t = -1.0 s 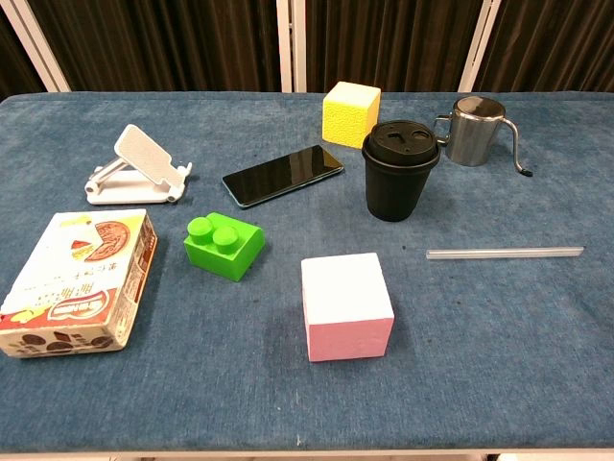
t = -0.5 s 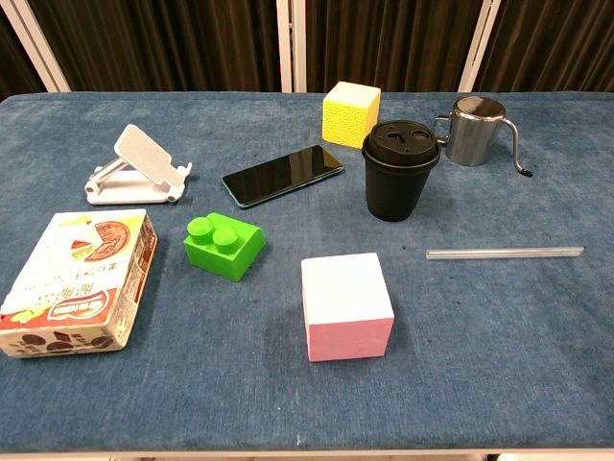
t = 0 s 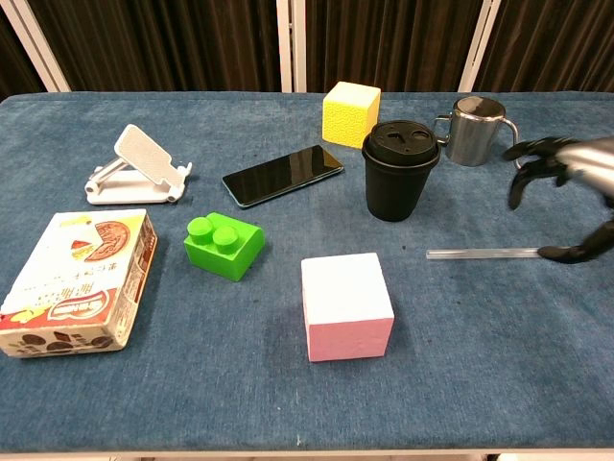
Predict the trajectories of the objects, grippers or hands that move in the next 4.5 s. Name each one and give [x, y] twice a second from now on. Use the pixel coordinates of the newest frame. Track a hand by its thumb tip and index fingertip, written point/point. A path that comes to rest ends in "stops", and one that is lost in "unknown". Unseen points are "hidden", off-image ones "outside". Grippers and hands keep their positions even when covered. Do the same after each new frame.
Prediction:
clear plastic straw: [505, 253] [505, 253] [505, 253] [506, 250] [507, 143] [466, 23] [417, 49] [404, 58] [410, 63] [426, 125]
five-fingered robot hand: [540, 253]/[512, 206] [501, 263]/[482, 234] [496, 264]/[484, 244] [490, 259]/[484, 248] [513, 151]/[496, 132] outside [413, 23]/[414, 4] [399, 38]/[399, 21] [405, 48]/[406, 31] [419, 52]/[429, 46]

